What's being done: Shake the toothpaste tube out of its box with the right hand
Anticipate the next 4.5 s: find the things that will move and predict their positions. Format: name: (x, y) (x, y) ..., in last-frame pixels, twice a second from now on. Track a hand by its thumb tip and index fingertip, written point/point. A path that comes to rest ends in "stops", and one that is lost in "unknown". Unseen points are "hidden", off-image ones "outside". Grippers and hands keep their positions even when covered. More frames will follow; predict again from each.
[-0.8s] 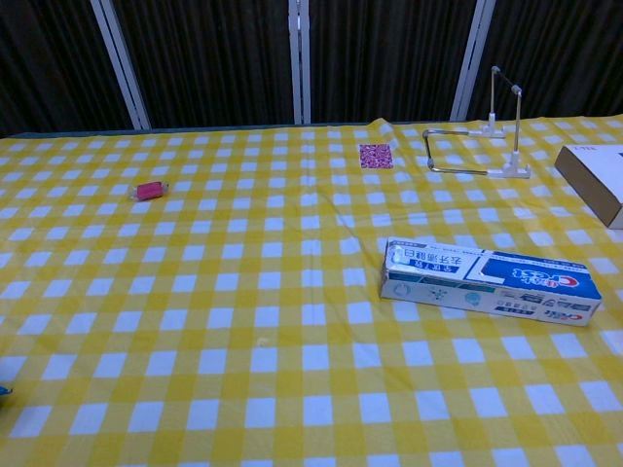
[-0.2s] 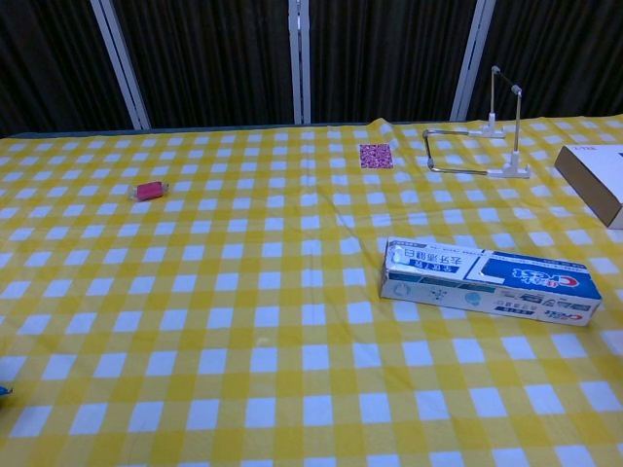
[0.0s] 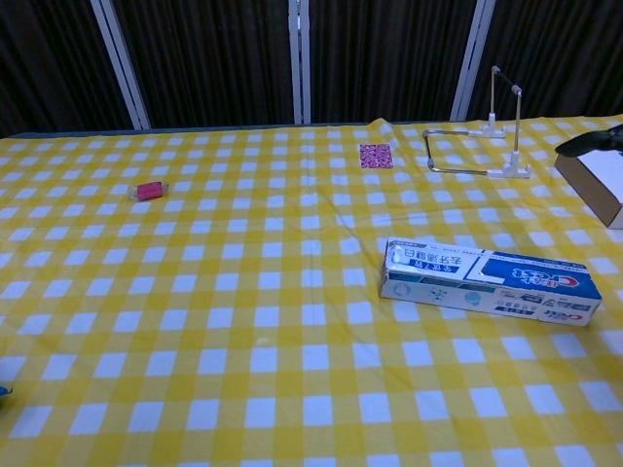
blue and white Crest toothpaste box: (489, 281) (489, 281) (489, 278) (481, 224) (484, 146) (493, 58) (494, 28) (526, 90) (518, 213) (498, 298)
toothpaste tube with white cap: hidden hidden hidden hidden hidden hidden (356, 172) (354, 169) (369, 182) (375, 186)
right robot hand: (621, 248)/(556, 150) (544, 317)/(475, 227) (531, 299)/(490, 249) (527, 243)/(485, 191) (534, 157)/(482, 107) (547, 79)/(482, 32) outside (604, 109)/(541, 65) (574, 219)/(513, 166) (612, 224)/(535, 154)

